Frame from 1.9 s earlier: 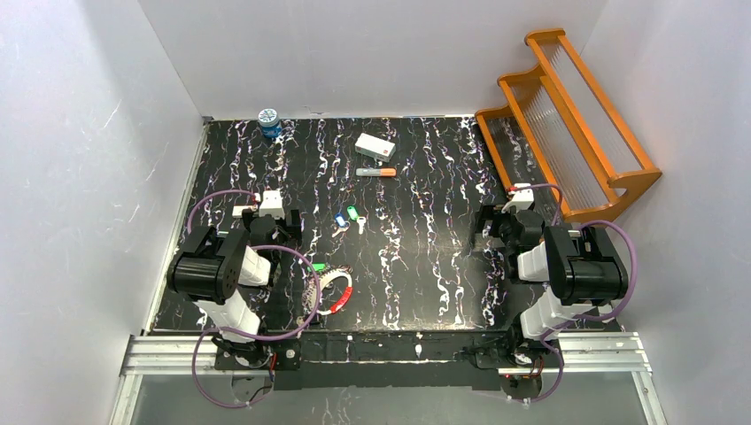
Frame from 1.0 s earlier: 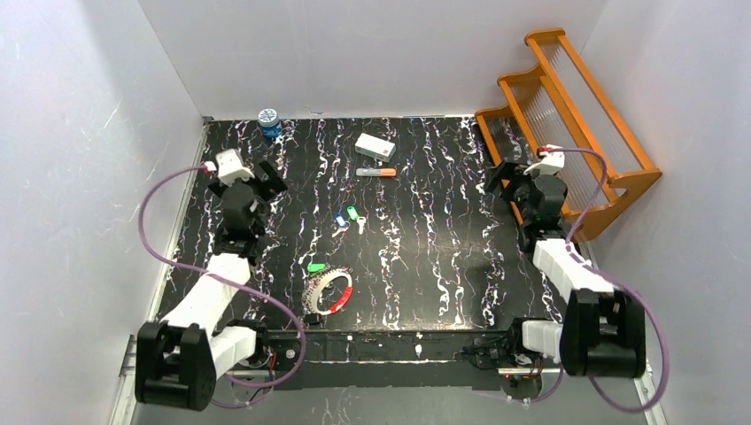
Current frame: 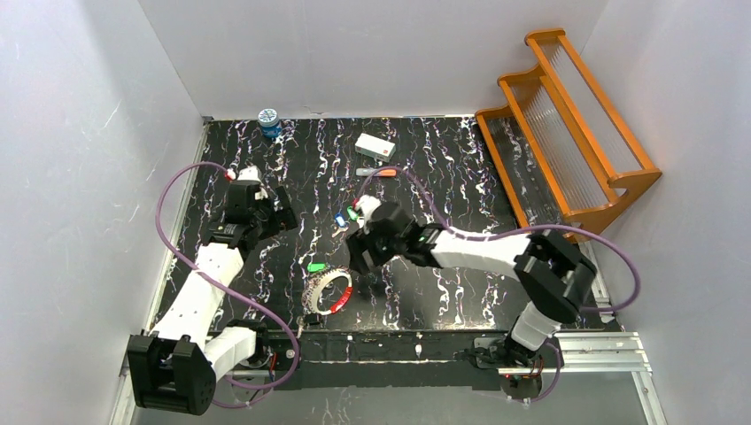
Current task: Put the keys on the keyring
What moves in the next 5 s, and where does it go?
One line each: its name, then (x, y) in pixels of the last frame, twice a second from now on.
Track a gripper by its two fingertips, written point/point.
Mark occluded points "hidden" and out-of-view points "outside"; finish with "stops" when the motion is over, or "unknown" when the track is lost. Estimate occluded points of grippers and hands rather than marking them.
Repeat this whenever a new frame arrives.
large metal keyring with red grip: (330, 291) (330, 291) (333, 292) (384, 272) (384, 271) (380, 271) (379, 271) (377, 271) (370, 278) stops
key with green tag: (317, 268) (317, 268) (317, 268) (373, 245) (374, 244) hidden (398, 247) (398, 249) hidden (404, 266) (404, 276)
robot's left gripper: (262, 229)/(293, 217) (250, 241)/(283, 229) (249, 241)/(281, 230) (284, 242)/(311, 235) (346, 263)/(365, 259) (385, 248)/(393, 247) (356, 239)/(369, 239) (333, 272)/(344, 269) (337, 263)/(348, 259) stops
robot's right gripper: (351, 266)/(372, 250) (339, 289)/(358, 266) (346, 276)/(355, 265) (402, 262)/(418, 253) (409, 257)/(424, 255) (392, 280)/(402, 278) (392, 263)/(405, 260) (395, 264)/(406, 263) (387, 270)/(399, 269) (386, 249)/(399, 248) (391, 274)/(401, 275)

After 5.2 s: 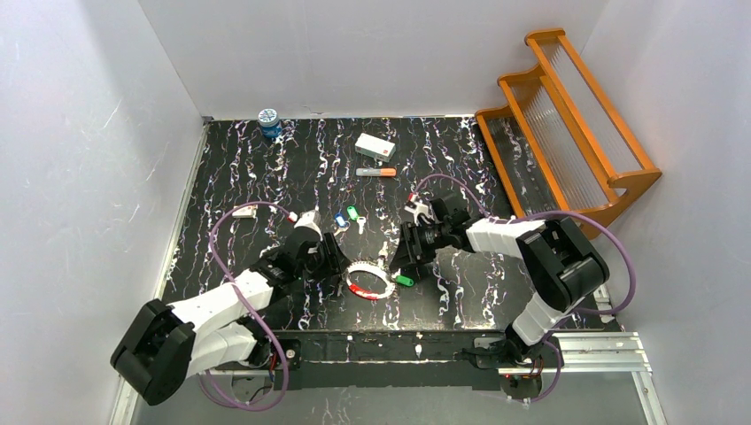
large metal keyring with red grip: (368, 281) (370, 285) (362, 289) (360, 288) (359, 286) (359, 287) (361, 288) (360, 287) (359, 286) (358, 275) (360, 257)
key with green tag: (404, 281) (401, 288) (394, 305) (394, 305) (391, 304) (391, 306) (393, 309) (392, 308) (391, 307) (385, 288) (378, 258)
robot's left gripper: (336, 264)/(348, 261) (352, 264)/(360, 261) (347, 244)/(357, 243) (339, 277)/(347, 274) (342, 259)/(349, 256) (334, 275)/(341, 273) (342, 279)/(344, 278) (329, 264)/(337, 262) (342, 268)/(348, 266) (339, 274)/(344, 273) (327, 265)/(333, 264)
robot's right gripper: (390, 267)/(401, 267) (381, 281)/(391, 282) (375, 282)/(385, 281) (376, 283)/(387, 282) (371, 287)/(382, 285) (367, 278)/(378, 276) (343, 254)/(351, 252) (371, 263)/(383, 260) (380, 283)/(388, 282) (372, 264)/(372, 264) (363, 238)/(377, 232)

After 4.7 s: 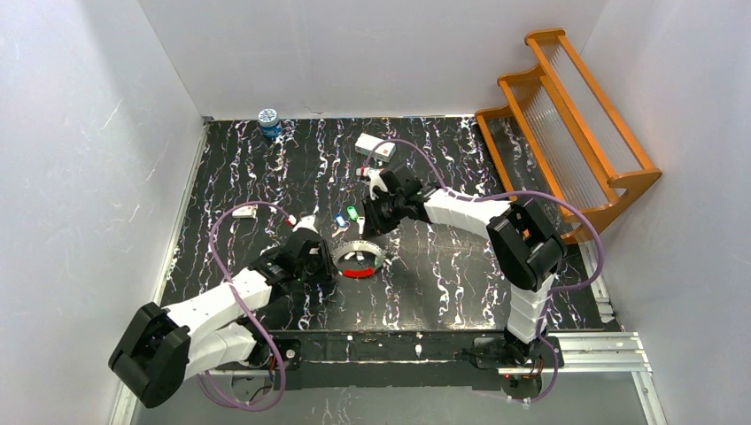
robot's left gripper: (331, 272)/(336, 270) (334, 244)/(341, 243) (343, 247)/(351, 246) (338, 263)/(344, 261) (330, 256)/(337, 255) (337, 250)/(344, 249) (335, 246)/(342, 246) (336, 247)/(343, 246) (340, 246)/(347, 245) stops
robot's right gripper: (363, 238)/(366, 236) (380, 252)/(397, 246) (392, 253)/(406, 253) (399, 242)/(406, 243) (385, 251)/(394, 248) (380, 255)/(390, 254) (388, 243)/(397, 227) (391, 266)/(391, 248) (386, 269)/(386, 257) (383, 263)/(383, 254) (380, 257)/(380, 251)

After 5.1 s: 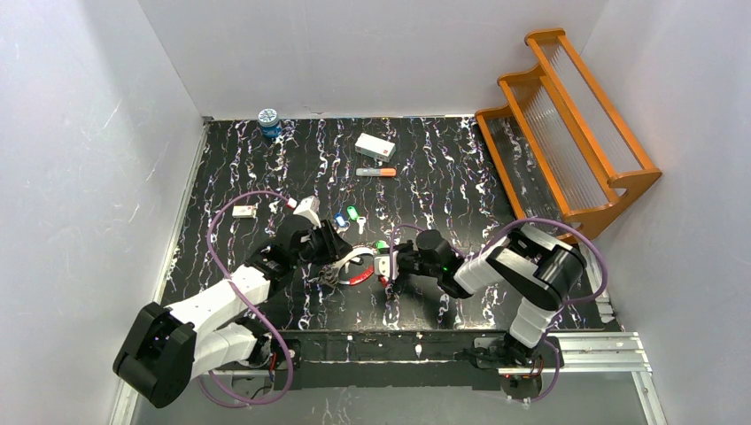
large metal keyring with red grip: (354, 265) (352, 267) (339, 282) stops
key with green tag: (381, 248) (380, 248) (365, 256) stops
robot's right gripper: (379, 255)/(379, 251) (377, 254)/(377, 254) (367, 274)/(367, 274) (368, 280)/(371, 267) (385, 296)/(385, 282) (375, 293)/(375, 284) (369, 287)/(370, 278) (369, 287)/(371, 275) (373, 294)/(373, 284) (365, 289)/(365, 279) (364, 280)/(365, 270)

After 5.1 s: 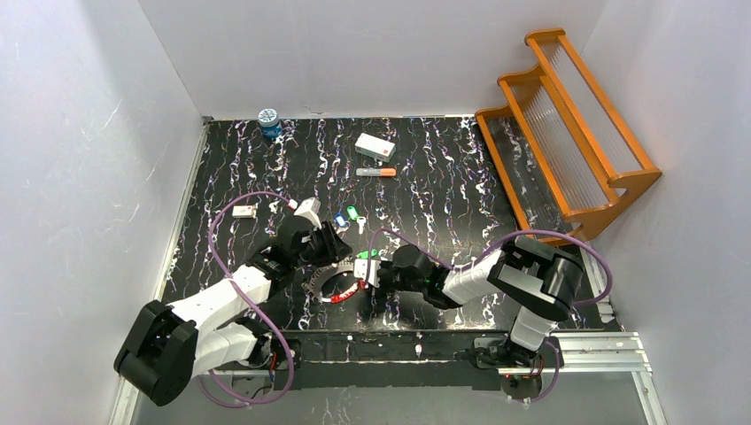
large metal keyring with red grip: (337, 283) (336, 280) (335, 278) (338, 276) (346, 275) (358, 280) (369, 286) stops
key with green tag: (365, 255) (364, 254) (364, 254) (366, 255) (370, 256) hidden (385, 279) hidden hidden hidden hidden
robot's left gripper: (344, 250)/(350, 248) (344, 250)/(350, 248) (344, 250)/(350, 248) (341, 248)/(348, 246) (331, 227)/(338, 227) (352, 236)/(357, 243) (371, 259)/(372, 264) (373, 264)/(374, 269) (373, 263)/(373, 263) (368, 255)/(368, 255) (364, 260)/(364, 260)
robot's right gripper: (363, 280)/(364, 270) (361, 285)/(361, 274) (356, 273)/(356, 272) (366, 272)/(366, 272) (375, 263)/(375, 263) (380, 265)/(380, 265) (377, 267)/(377, 267) (376, 265)/(376, 265) (376, 266)/(375, 258) (377, 262)/(377, 245) (367, 265)/(367, 256)

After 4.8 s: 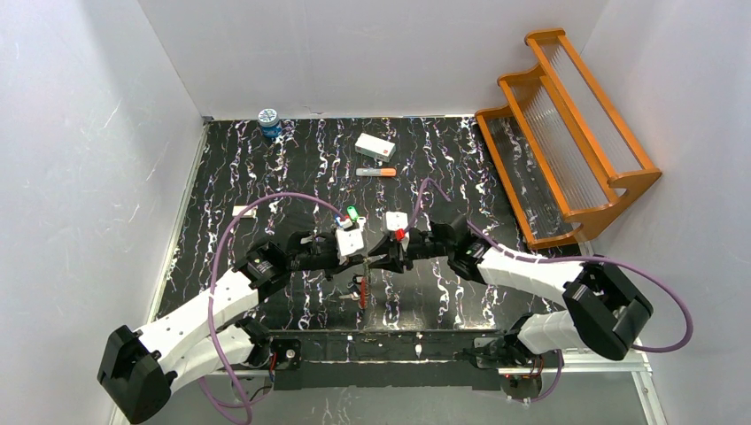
large metal keyring with red grip: (364, 285) (365, 285) (366, 285) (366, 286) (366, 286) (368, 285) (368, 285) (360, 269) (325, 249) (331, 262) (338, 271)
robot's left gripper: (364, 260)/(364, 260) (364, 260)/(364, 260) (359, 252)/(362, 258) (361, 254)/(364, 262) (366, 256)/(368, 262) (369, 261)/(369, 261) (365, 262)/(365, 262) (356, 244)/(356, 244) (310, 228)/(310, 228) (319, 244)/(319, 244) (323, 248)/(323, 248)
robot's right gripper: (368, 266)/(368, 255) (364, 261)/(364, 261) (368, 263)/(368, 263) (369, 261)/(369, 261) (369, 263)/(369, 263) (369, 263)/(369, 263) (370, 257)/(378, 223) (378, 217)/(395, 198) (377, 209)/(397, 201) (366, 213)/(378, 207) (354, 221)/(365, 210)

